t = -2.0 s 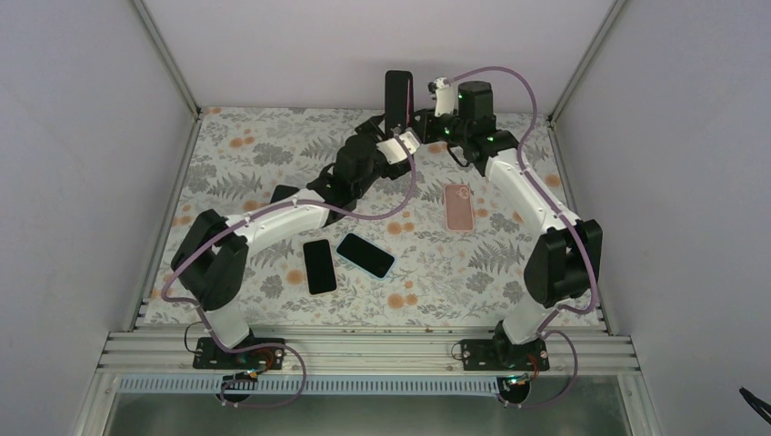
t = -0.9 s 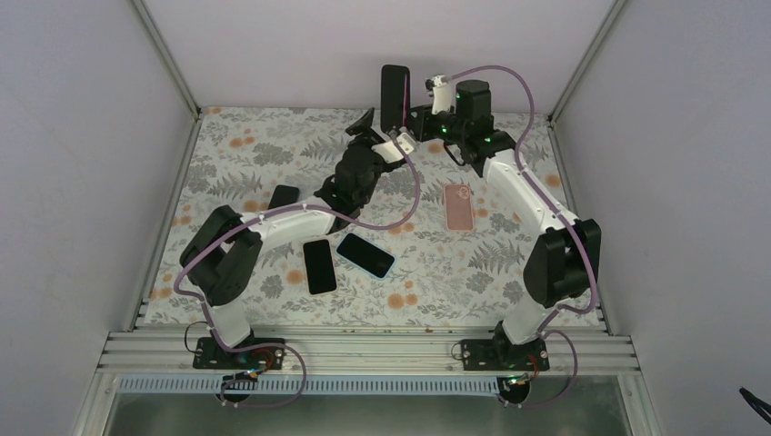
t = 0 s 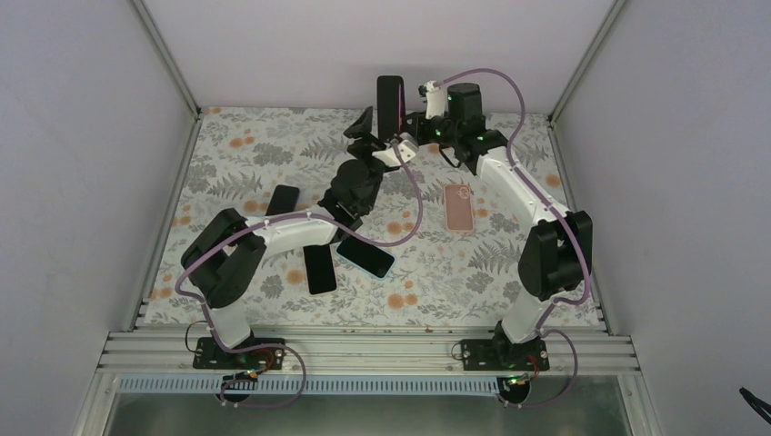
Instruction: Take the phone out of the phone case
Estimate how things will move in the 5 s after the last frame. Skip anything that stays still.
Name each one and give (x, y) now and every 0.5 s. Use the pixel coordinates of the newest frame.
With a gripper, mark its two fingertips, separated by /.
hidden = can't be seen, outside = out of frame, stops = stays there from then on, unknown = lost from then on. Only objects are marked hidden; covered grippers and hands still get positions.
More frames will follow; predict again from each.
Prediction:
black phone with magenta edges: (390, 108) (390, 110) (391, 108) (393, 104) (389, 86) (394, 80) (393, 91) (344, 117) (328, 158) (339, 184) (343, 195)
black phone case: (390, 108) (390, 110) (391, 108) (393, 104) (390, 86) (396, 82) (396, 92) (442, 107) (427, 169) (422, 193) (426, 199)
robot's left gripper: (371, 108)/(400, 132) (374, 114)/(403, 139) (377, 116)/(406, 143) (372, 111)/(400, 136) (372, 97)/(395, 116) (391, 103)/(396, 107) (386, 109)/(388, 112) (341, 114)/(344, 116) (324, 170)/(325, 172) (337, 192)/(337, 195) (343, 205)/(346, 229)
robot's right gripper: (399, 121)/(401, 121) (399, 122)/(400, 122) (399, 121)/(400, 121) (399, 120)/(400, 120) (394, 104)/(395, 104) (395, 97)/(396, 97) (398, 105)/(399, 105) (460, 113)/(462, 113) (432, 181)/(433, 181) (432, 201)/(434, 201) (434, 205)/(449, 199)

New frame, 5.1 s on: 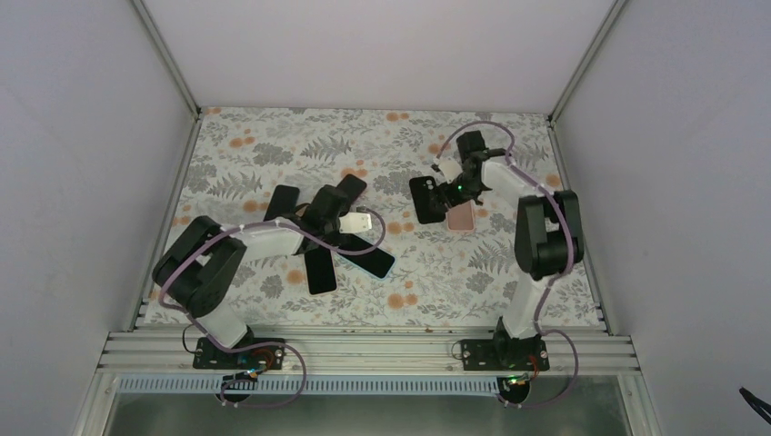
black phone: (365, 255) (365, 255) (365, 257) (364, 257) (366, 241) (367, 207) (360, 198) (359, 196) (360, 196) (368, 189) (378, 180)
light blue phone case: (365, 255) (365, 255) (365, 257) (364, 257) (366, 241) (367, 207) (360, 198) (359, 196) (360, 196) (368, 189) (378, 180)
robot's left gripper: (342, 202)/(346, 231) (321, 148)/(338, 183) (305, 145)/(327, 177) (304, 145)/(327, 176) (320, 162)/(337, 190) (335, 182)/(345, 198) (344, 185)/(350, 194) (350, 188)/(352, 191) (352, 190)/(353, 190) (352, 186)/(352, 188) (362, 179)/(362, 182)
robot's right gripper: (431, 208)/(453, 197) (384, 264)/(399, 232) (369, 277)/(381, 246) (370, 276)/(382, 245) (374, 262)/(384, 240) (370, 214)/(385, 191) (366, 210)/(380, 187) (366, 208)/(380, 185) (367, 208)/(382, 184) (399, 177)/(424, 149) (415, 192)/(428, 170)

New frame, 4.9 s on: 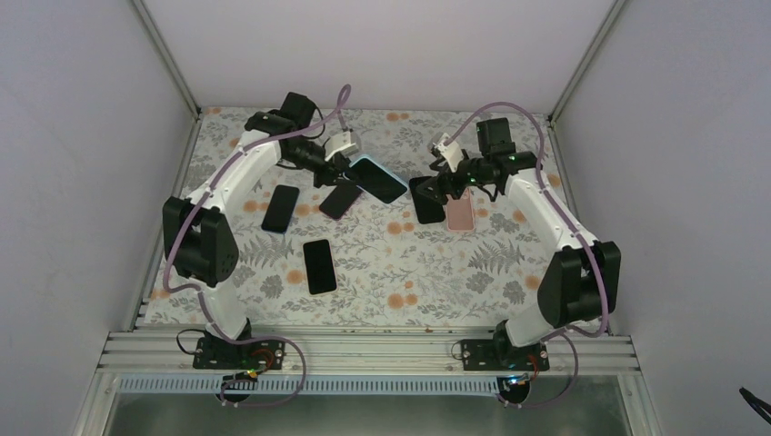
black phone: (378, 179) (379, 182) (381, 184) (379, 182) (376, 183) (373, 188) (372, 196) (371, 191) (367, 179) (386, 127) (394, 95)
light blue phone case: (378, 179) (379, 182) (381, 184) (379, 182) (376, 183) (373, 188) (372, 196) (371, 191) (367, 179) (386, 127) (394, 95)
robot's left gripper: (359, 178)/(360, 181) (362, 181)/(362, 184) (364, 182)/(364, 185) (363, 181)/(363, 184) (359, 181)/(359, 184) (360, 185)/(360, 187) (360, 191)/(359, 194) (359, 191)/(359, 194) (366, 150)/(370, 179) (351, 119)/(368, 161) (375, 118)/(399, 153)
robot's right gripper: (417, 190)/(431, 168) (412, 193)/(424, 173) (410, 193)/(422, 173) (409, 191)/(421, 171) (404, 188)/(416, 170) (399, 187)/(411, 170) (388, 205)/(396, 182) (380, 203)/(381, 186) (373, 188)/(373, 187) (394, 140)/(396, 140) (402, 114)/(404, 114)

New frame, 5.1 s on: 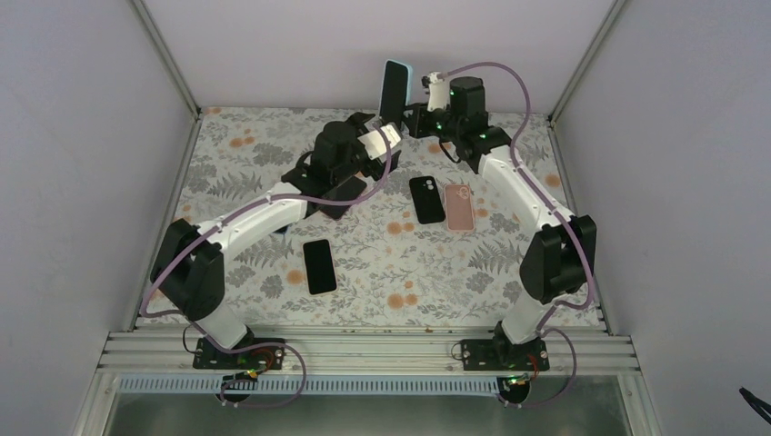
black phone: (395, 92) (391, 92) (393, 89) (394, 85) (396, 87) (343, 117) (249, 161) (249, 202) (252, 212) stops
light blue phone case: (395, 92) (392, 92) (393, 89) (397, 86) (401, 90) (399, 121) (395, 167) (392, 196) (393, 203) stops
robot's left gripper: (375, 117)/(399, 151) (371, 104)/(400, 135) (367, 99)/(397, 128) (365, 95)/(390, 115) (379, 101)/(381, 102) (332, 116)/(334, 118) (238, 172)/(240, 173) (230, 206)/(236, 215) (238, 185)/(259, 217) (293, 188)/(294, 191) (323, 216)/(323, 216)
robot's right gripper: (400, 112)/(402, 111) (396, 113)/(397, 113) (395, 111)/(397, 111) (393, 106)/(395, 106) (389, 102)/(391, 102) (420, 118)/(422, 118) (410, 174)/(411, 173) (402, 205)/(405, 204) (400, 203)/(424, 187) (356, 276)/(356, 273) (337, 308)/(337, 307)

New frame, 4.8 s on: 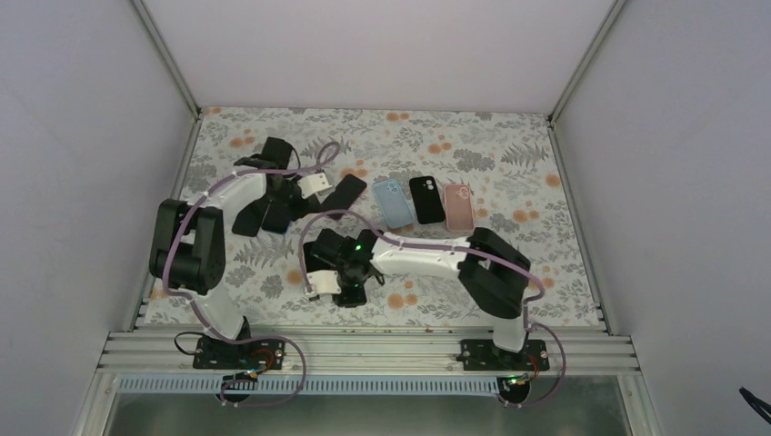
phone in cream case: (319, 266) (319, 266) (326, 258) (341, 259) (345, 260) (346, 260) (346, 260) (346, 259) (344, 243) (342, 226) (342, 218)
robot's left gripper: (320, 209)/(320, 209) (318, 229)/(318, 229) (317, 233)/(317, 233) (309, 231)/(314, 245) (299, 196)/(315, 225) (294, 192)/(312, 220) (296, 193)/(314, 221) (299, 197)/(316, 223) (314, 211)/(327, 227) (325, 209)/(330, 216) (327, 207)/(328, 208)
robot's right gripper: (339, 301)/(339, 300) (332, 303)/(332, 302) (338, 285)/(338, 284) (358, 279)/(359, 253) (349, 279)/(352, 244) (347, 278)/(351, 244) (350, 275)/(354, 241) (349, 273)/(353, 248) (350, 252)/(356, 225) (341, 234)/(348, 206) (341, 230)/(350, 198)

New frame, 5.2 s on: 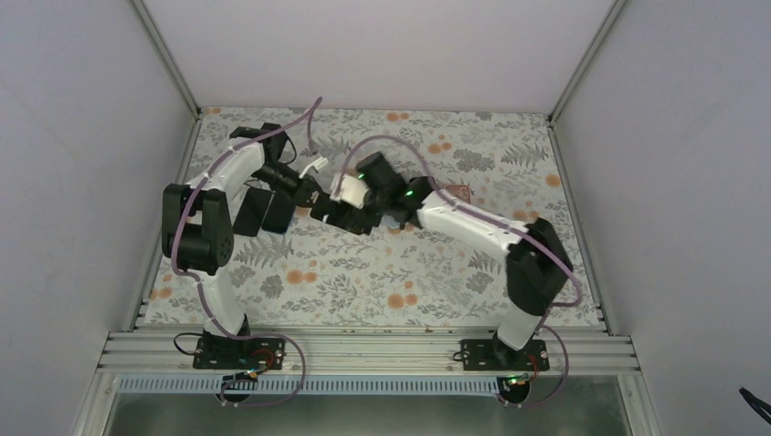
phone in cream case: (342, 216) (358, 193) (356, 193) (353, 191) (354, 191) (354, 189) (353, 186) (351, 183) (350, 185) (354, 203) (355, 202)
robot's left gripper: (330, 204)/(330, 205) (345, 185)/(345, 188) (344, 188)/(344, 191) (343, 184)/(343, 188) (343, 185)/(344, 188) (344, 183)/(344, 186) (343, 181)/(344, 184) (342, 179)/(342, 183) (341, 179)/(341, 183) (344, 197)/(344, 200) (345, 194)/(345, 198)
robot's right gripper: (348, 219)/(362, 182) (389, 191)/(404, 161) (390, 196)/(404, 168) (394, 204)/(406, 175) (391, 198)/(403, 170) (390, 192)/(403, 165) (391, 187)/(403, 162) (389, 184)/(400, 159) (391, 180)/(401, 154) (402, 167)/(415, 139) (395, 201)/(402, 169)

